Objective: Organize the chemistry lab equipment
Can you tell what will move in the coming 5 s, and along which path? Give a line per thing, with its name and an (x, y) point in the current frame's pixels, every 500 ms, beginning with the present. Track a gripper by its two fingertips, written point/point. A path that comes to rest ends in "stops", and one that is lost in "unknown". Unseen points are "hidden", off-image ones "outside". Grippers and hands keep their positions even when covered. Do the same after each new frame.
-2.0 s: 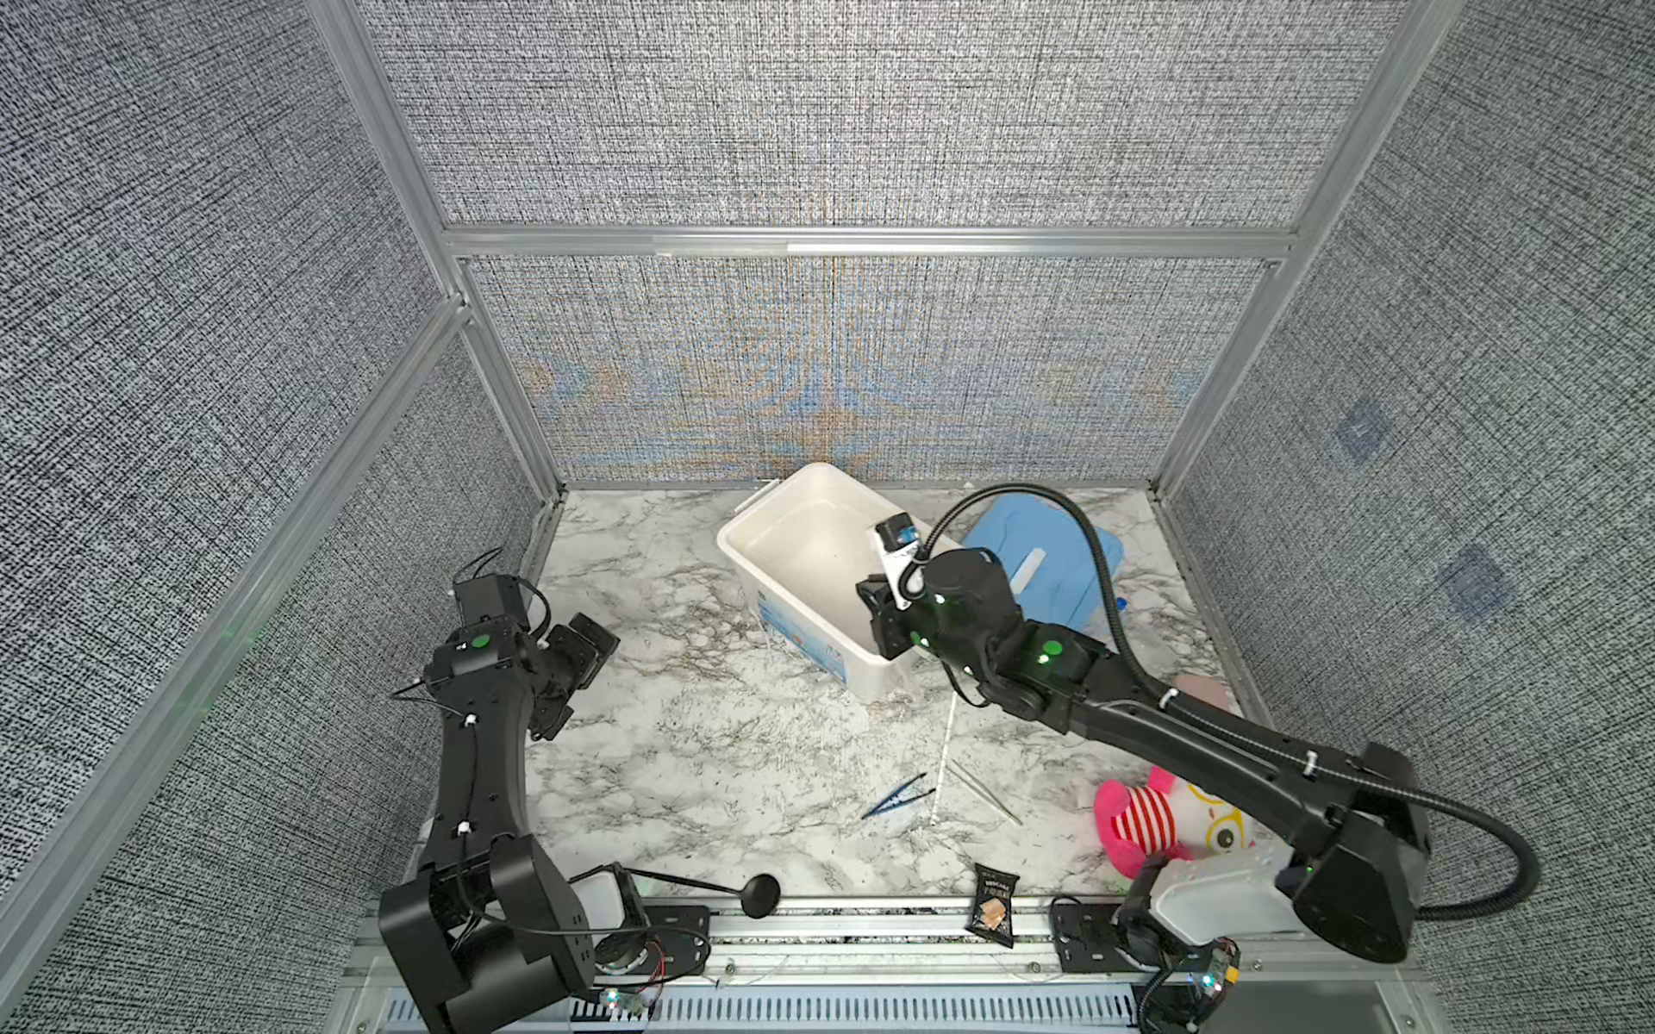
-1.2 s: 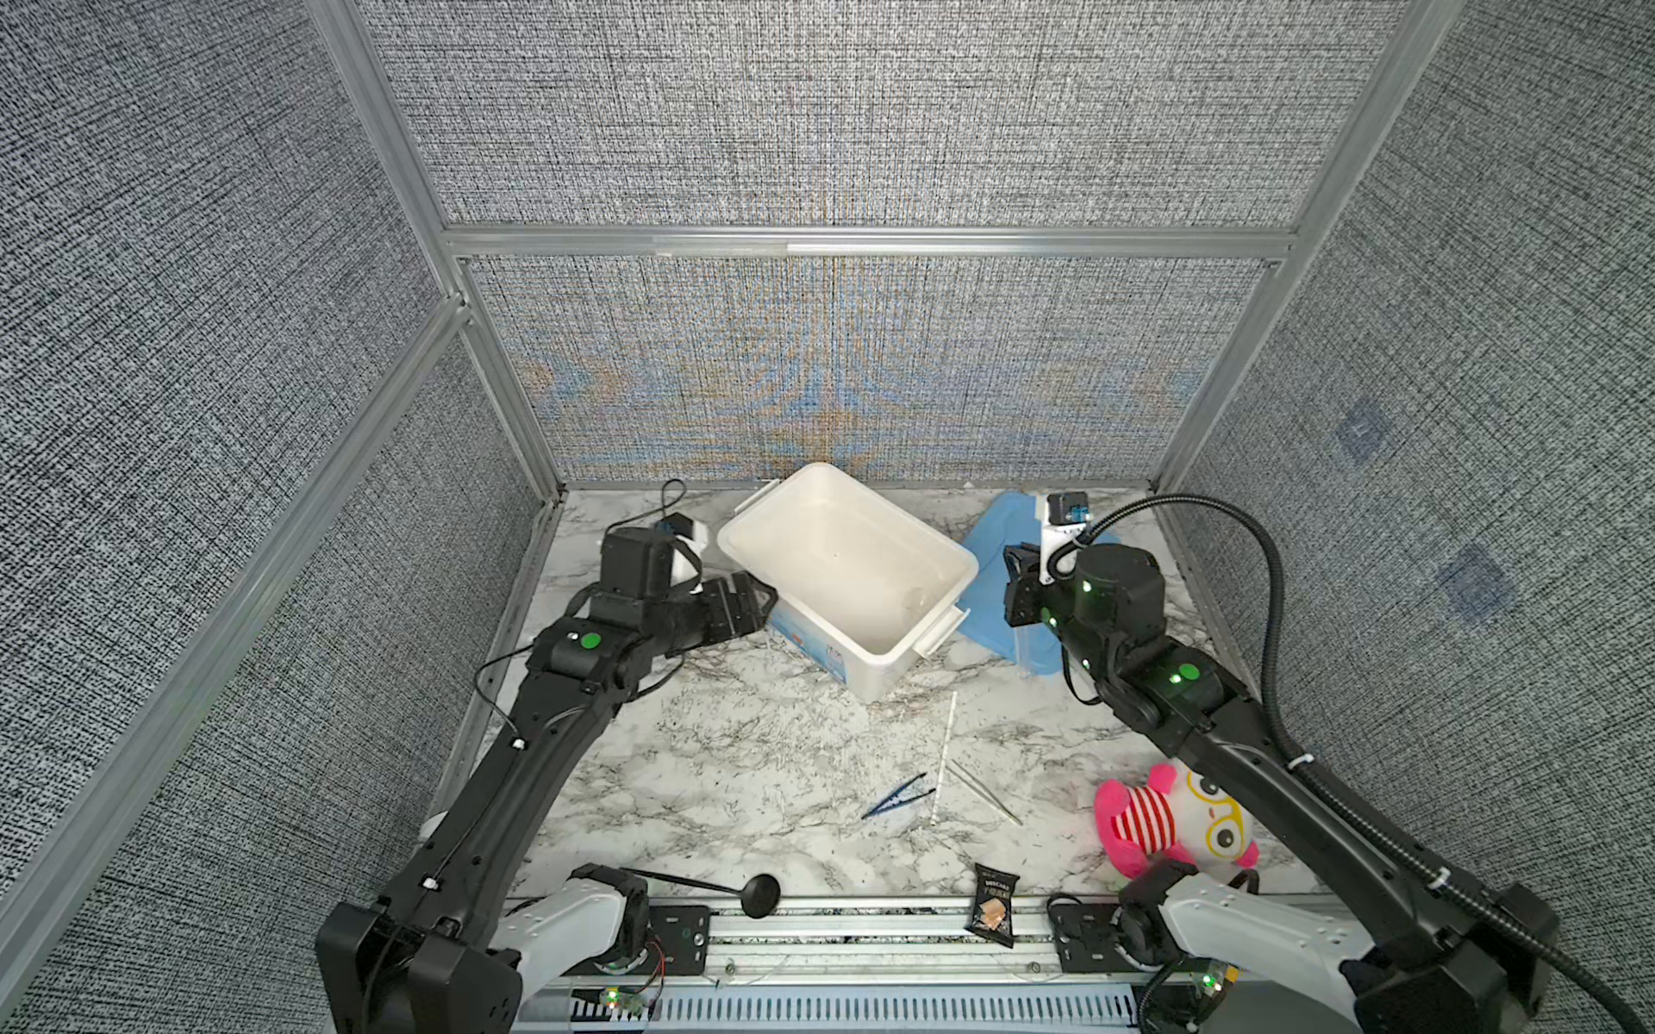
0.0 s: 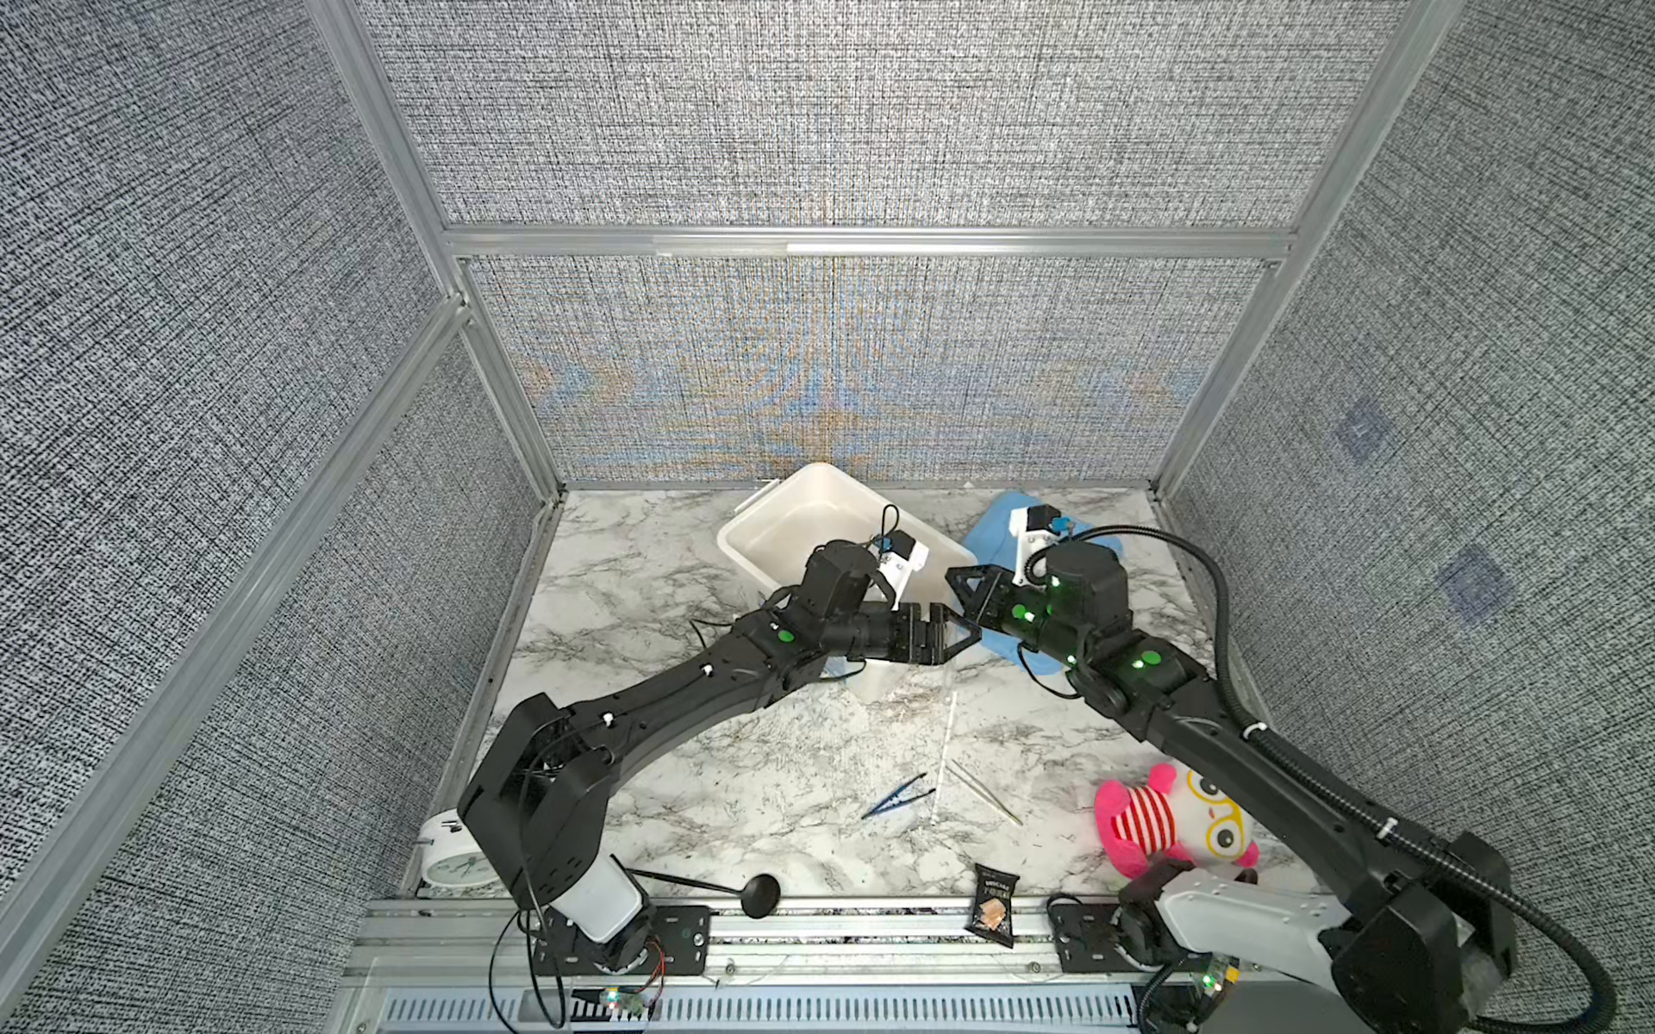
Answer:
clear test tube with blue cap: (954, 618) (948, 612) (943, 610) (941, 610) (942, 612) (952, 627) (961, 643) (964, 646) (965, 646) (982, 655) (1035, 678)
robot's left gripper: (935, 632)/(979, 634) (944, 634)/(972, 633) (950, 637)/(963, 636) (951, 635)/(958, 635) (949, 633)/(956, 633) (957, 645)/(964, 649) (963, 654)/(969, 659) (969, 661)/(975, 667) (967, 658)/(973, 664) (958, 650)/(982, 671) (943, 622)/(987, 648)
robot's right gripper: (948, 572)/(954, 574) (942, 568)/(947, 571) (936, 569)/(942, 571) (936, 574)/(943, 577) (953, 545)/(976, 550) (957, 604)/(978, 613) (956, 608)/(970, 614) (957, 608)/(964, 611) (962, 616)/(966, 618) (968, 611)/(971, 612) (1052, 640)/(1058, 641)

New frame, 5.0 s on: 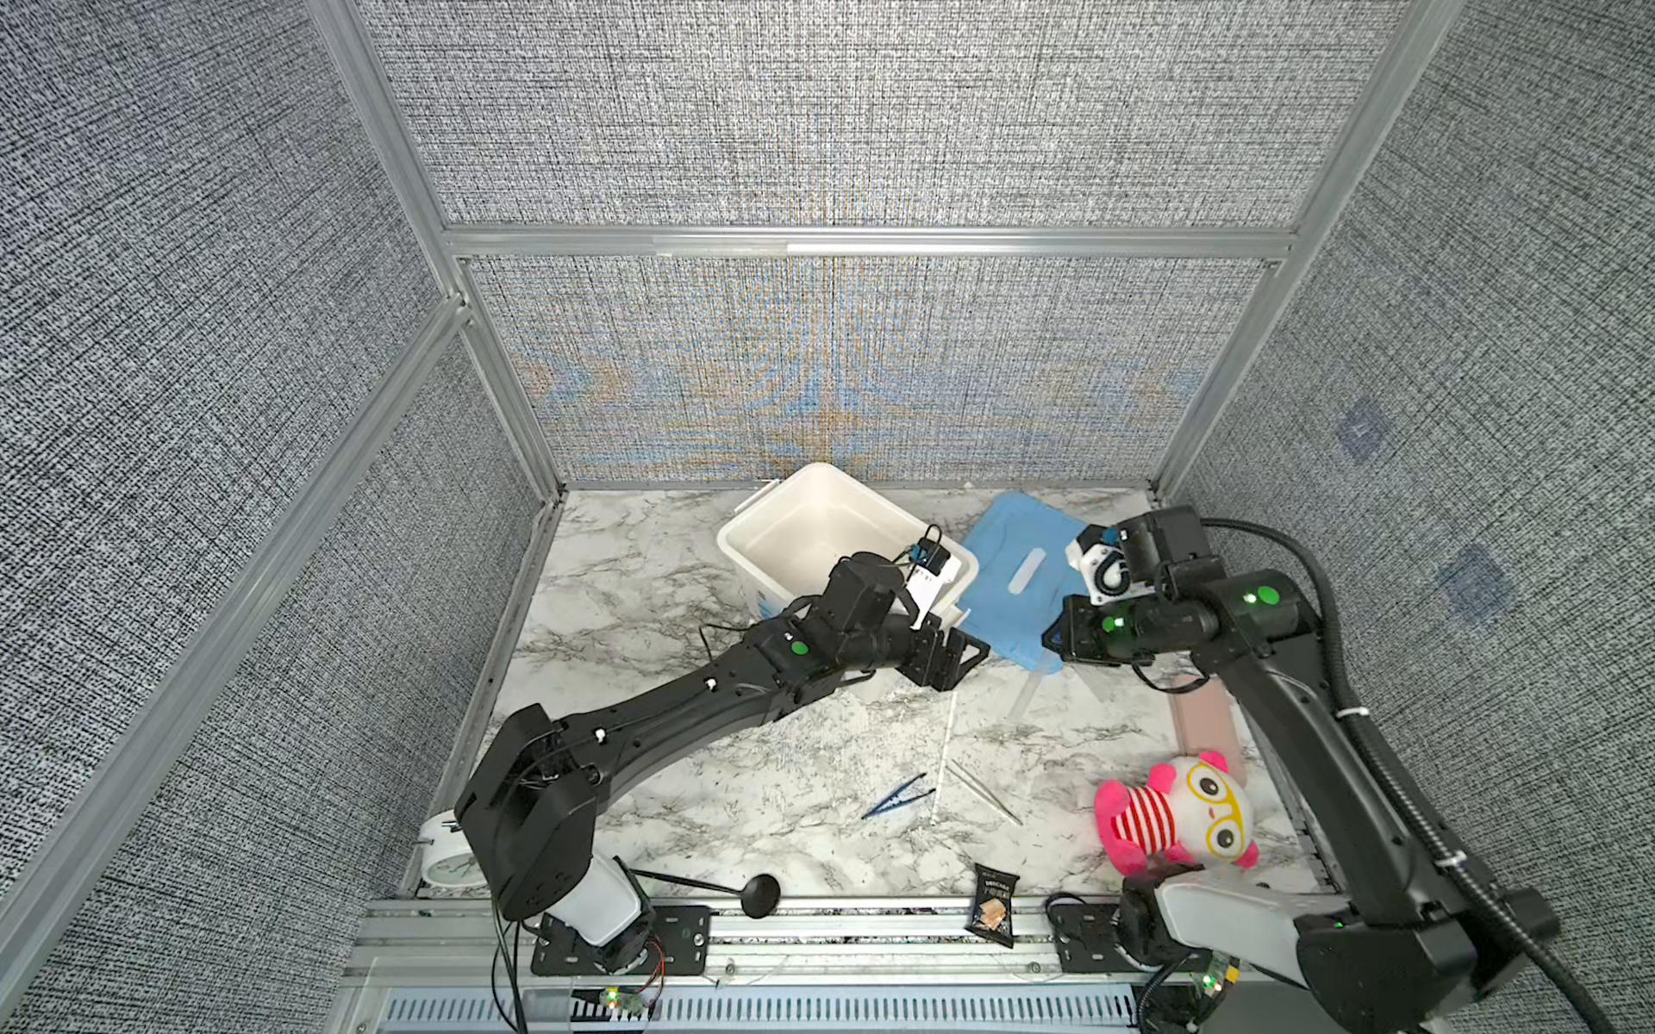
clear test tube with blue cap: (1032, 680) (1085, 652) (1107, 640) (1107, 638) (1107, 636) (1108, 638) (1115, 647) stops
robot's left gripper: (942, 624)/(986, 650) (907, 603)/(968, 632) (821, 595)/(888, 614) (797, 604)/(865, 620) (791, 604)/(859, 619) (796, 599)/(865, 613) (801, 599)/(869, 614) stops
robot's right gripper: (1045, 638)/(1050, 639) (1126, 649)/(1133, 651) (1173, 635)/(1180, 638) (1174, 607)/(1180, 610) (1154, 575)/(1159, 577) (1144, 579)/(1149, 581) (1150, 583)/(1156, 585) (1151, 599)/(1157, 602) (1138, 608)/(1148, 611) (1132, 613)/(1149, 618) (1137, 595)/(1156, 602)

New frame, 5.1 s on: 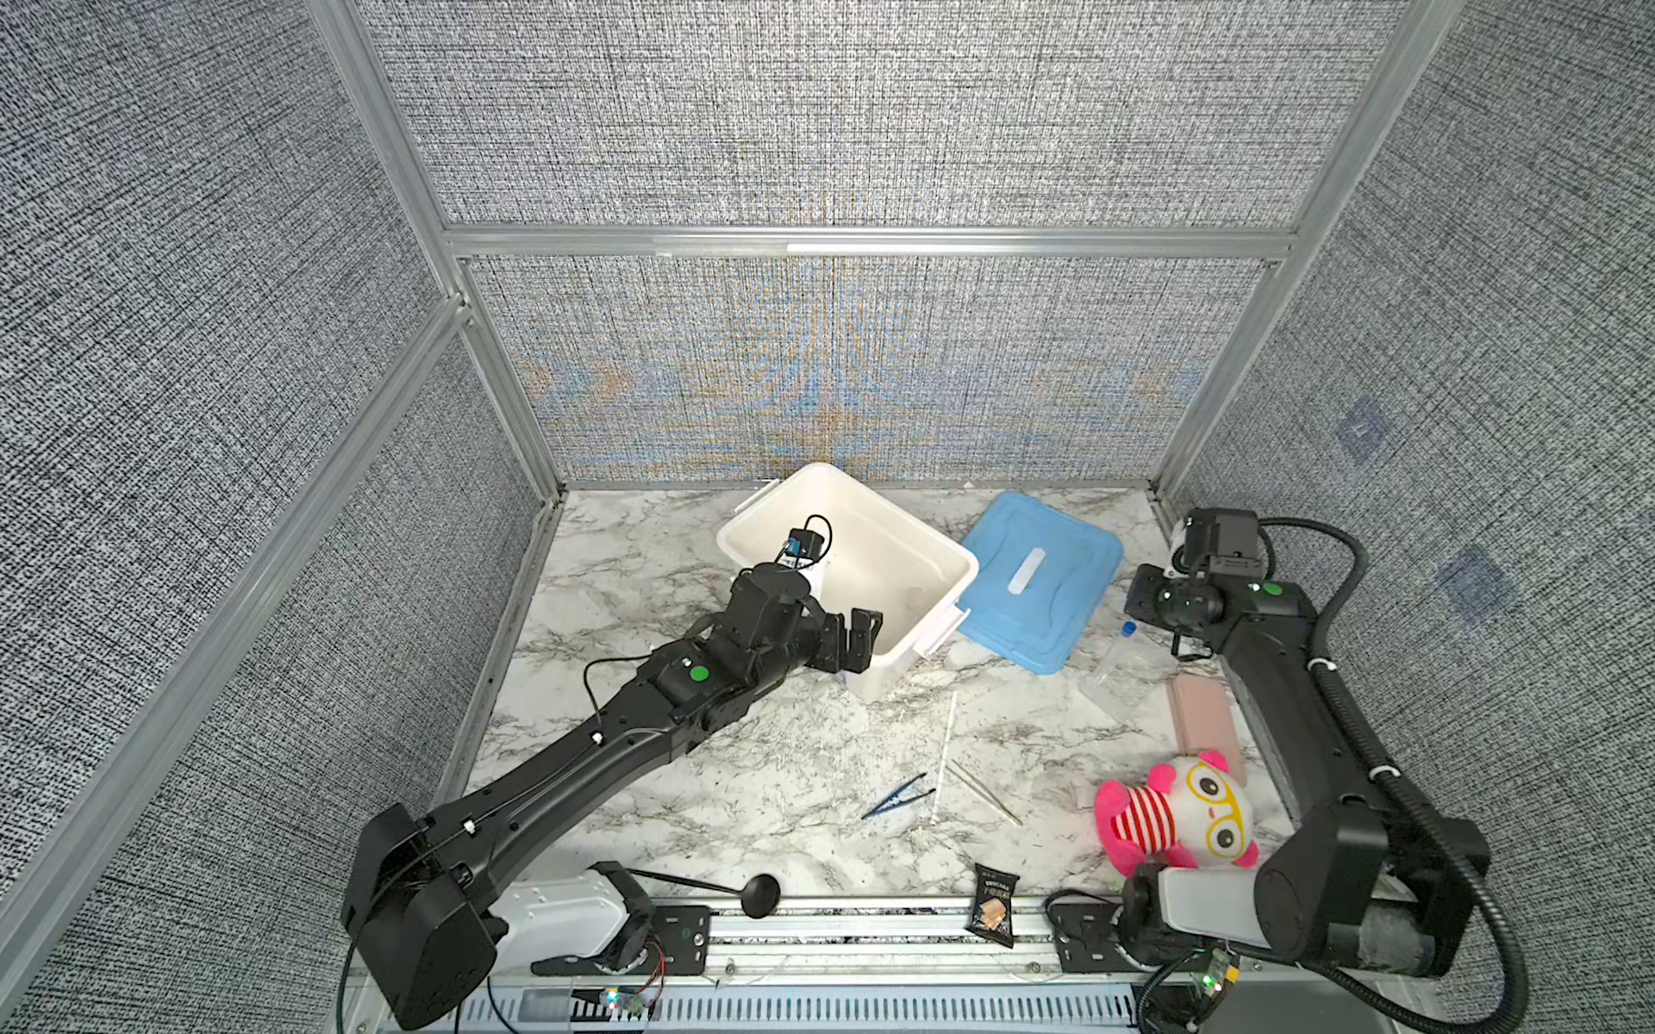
robot's left gripper: (813, 603)/(878, 617) (806, 596)/(873, 610) (743, 582)/(816, 592) (739, 599)/(808, 597) (733, 597)/(803, 589) (729, 584)/(798, 577) (709, 585)/(780, 573) (694, 606)/(765, 594) (700, 606)/(771, 595) stops
robot's right gripper: (1137, 596)/(1157, 603) (1124, 576)/(1152, 584) (1058, 575)/(1085, 576) (978, 573)/(1007, 571) (959, 560)/(987, 557) (1006, 641)/(1031, 643) (966, 770)/(989, 784) (969, 778)/(993, 791) (966, 798)/(996, 793) (977, 802)/(995, 795) (992, 797)/(994, 797)

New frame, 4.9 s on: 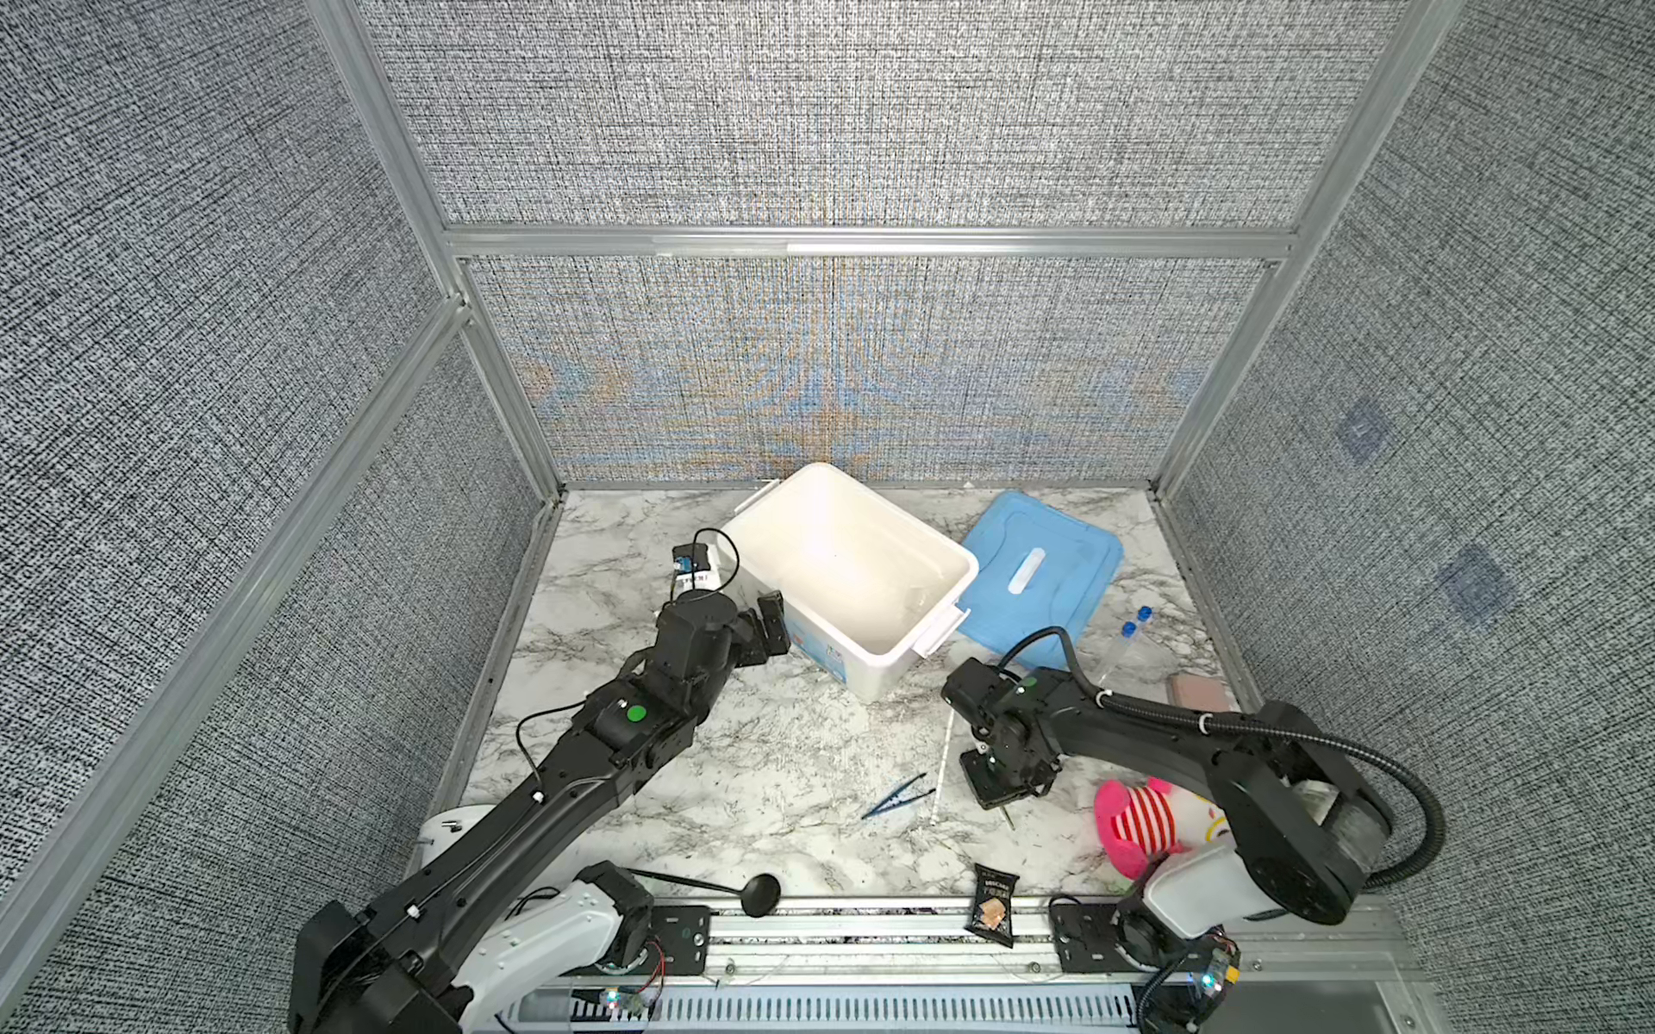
silver metal tweezers: (988, 791) (988, 780) (943, 674) (885, 556) (853, 596) (848, 618) hidden hidden hidden hidden hidden
robot's left gripper: (709, 607)/(777, 596) (720, 601)/(787, 590) (716, 598)/(784, 585) (696, 604)/(762, 582) (657, 623)/(720, 593) (662, 634)/(722, 604) (657, 644)/(717, 612) (614, 646)/(683, 615) (606, 679)/(664, 637) (624, 681)/(670, 633) (631, 677)/(673, 629)
robot's right gripper: (990, 799)/(995, 797) (991, 789)/(992, 788) (981, 670)/(982, 670) (883, 557)/(884, 557) (848, 605)/(849, 605) (847, 635)/(848, 635) (836, 620)/(851, 611) (857, 587)/(874, 574) (866, 784)/(860, 746) (905, 830)/(888, 791) (917, 815)/(902, 778)

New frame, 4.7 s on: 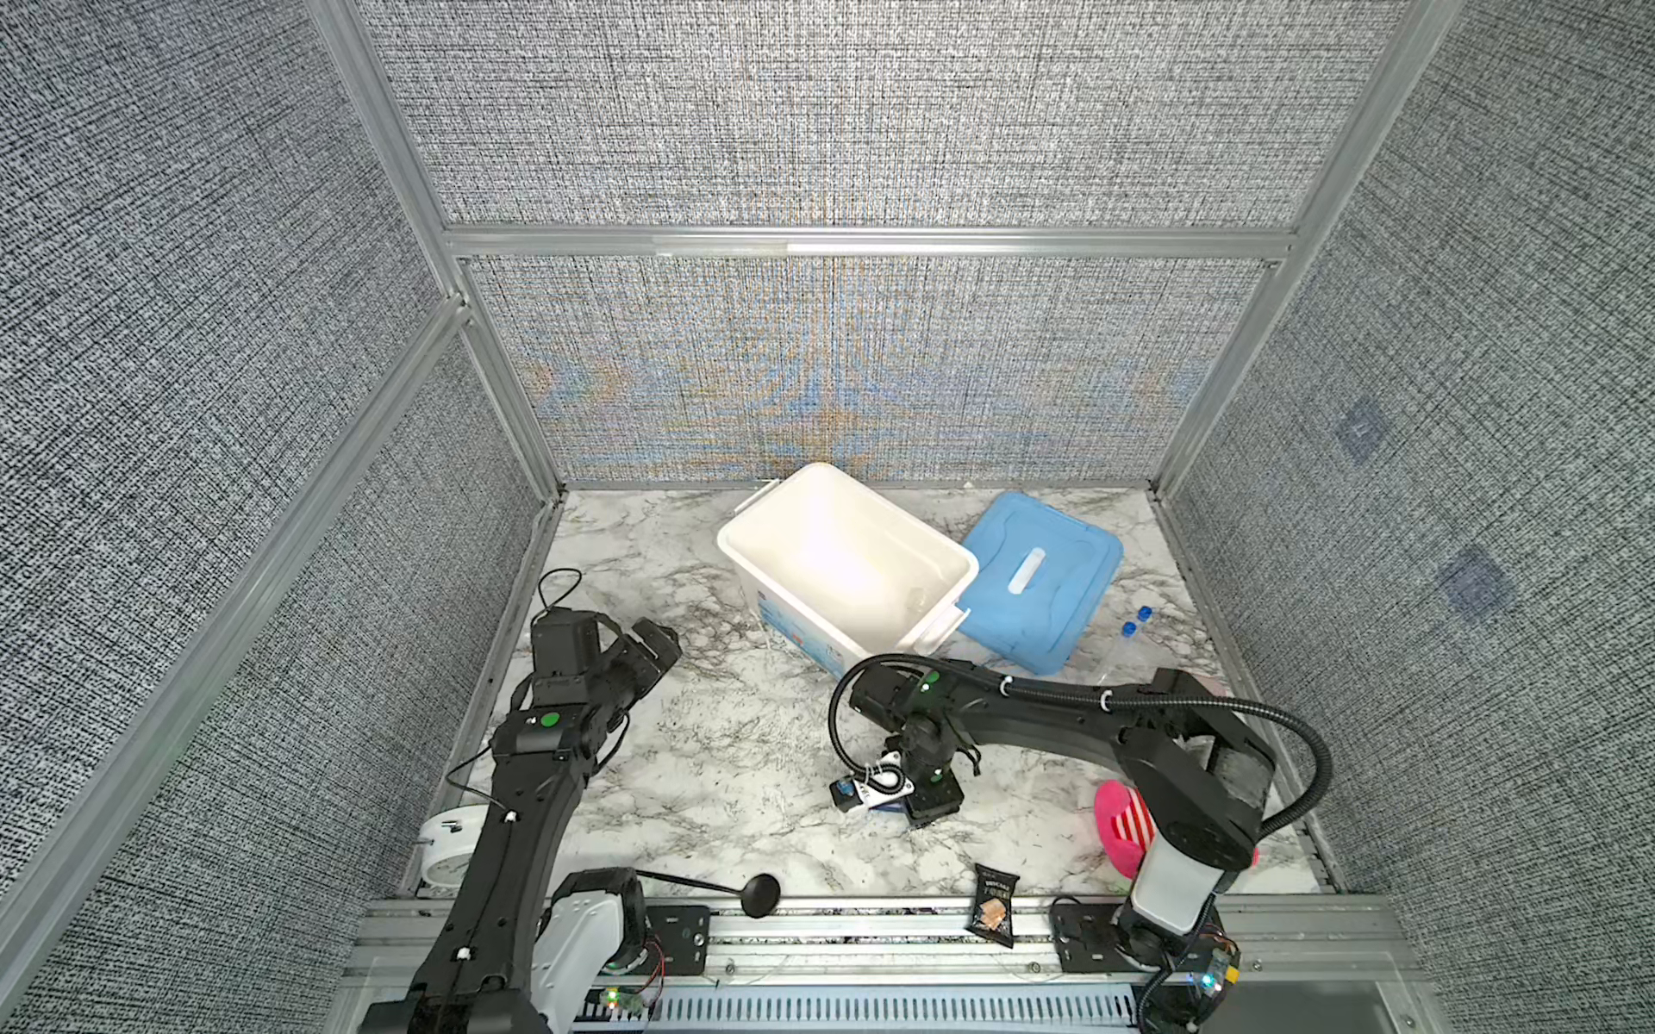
blue plastic tweezers: (902, 804) (903, 798) (905, 792) (897, 734) (877, 600) hidden hidden hidden (892, 595) stops
robot's left gripper: (630, 683)/(673, 634) (631, 679)/(673, 631) (629, 678)/(671, 630) (631, 673)/(672, 625) (636, 664)/(677, 617) (643, 669)/(686, 623) (647, 679)/(689, 633) (653, 677)/(694, 631) (660, 671)/(700, 628) (685, 649)/(736, 622) (735, 648)/(801, 648)
robot's right gripper: (919, 827)/(903, 789) (919, 814)/(907, 781) (915, 799)/(911, 789) (877, 761)/(876, 753) (860, 601)/(862, 594) (881, 561)/(884, 556) (902, 584)/(906, 580) (898, 591)/(911, 577) (879, 538)/(899, 521) (955, 539)/(1005, 527) (984, 635)/(1043, 652)

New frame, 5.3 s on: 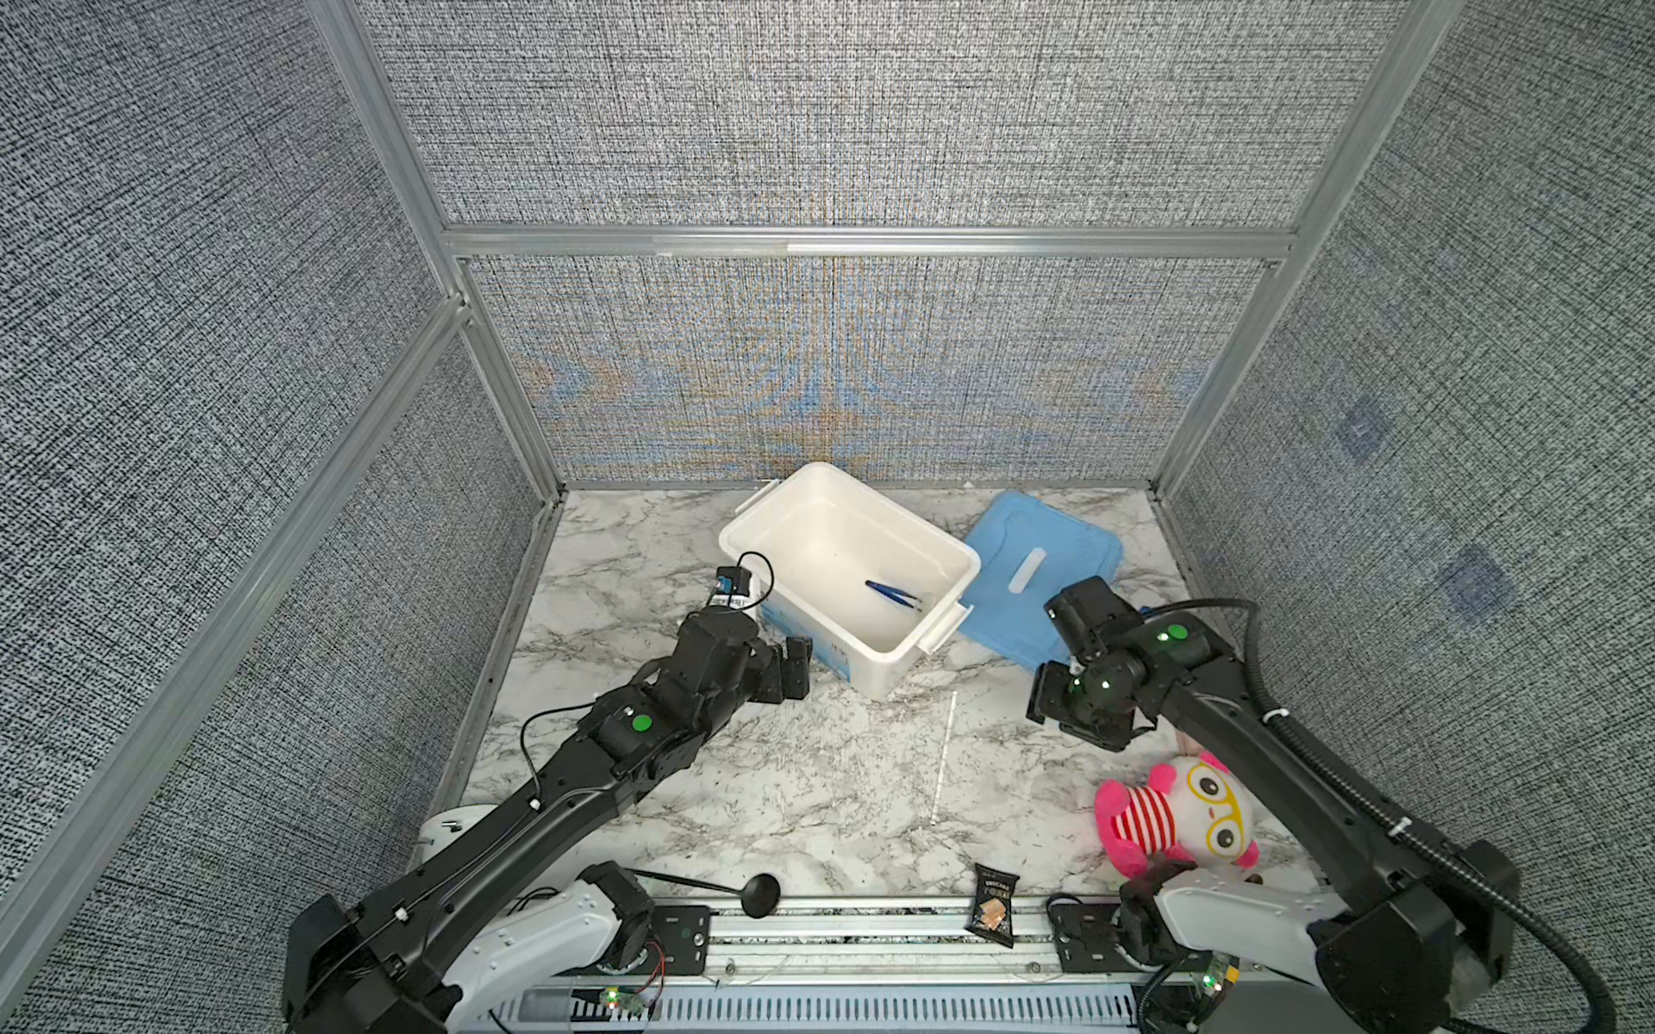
small clear dish: (1073, 783) (1073, 783) (1068, 769) (1059, 707) (1005, 591) (913, 553) (897, 589) hidden hidden hidden hidden
robot's left gripper: (741, 639)/(808, 643) (725, 622)/(796, 627) (723, 620)/(795, 625) (722, 606)/(796, 610) (711, 599)/(783, 596) (692, 620)/(761, 610) (693, 626)/(762, 615) (700, 622)/(768, 612) (700, 618)/(768, 607) (693, 623)/(761, 610) (669, 639)/(738, 622)
robot's right gripper: (1031, 712)/(1078, 730) (1050, 766)/(1077, 775) (1056, 769)/(1063, 772) (1045, 697)/(1051, 699) (990, 574)/(995, 575) (899, 544)/(904, 545) (899, 593)/(904, 592) (898, 608)/(904, 607) (879, 593)/(904, 588) (901, 569)/(939, 558) (975, 692)/(1004, 694)

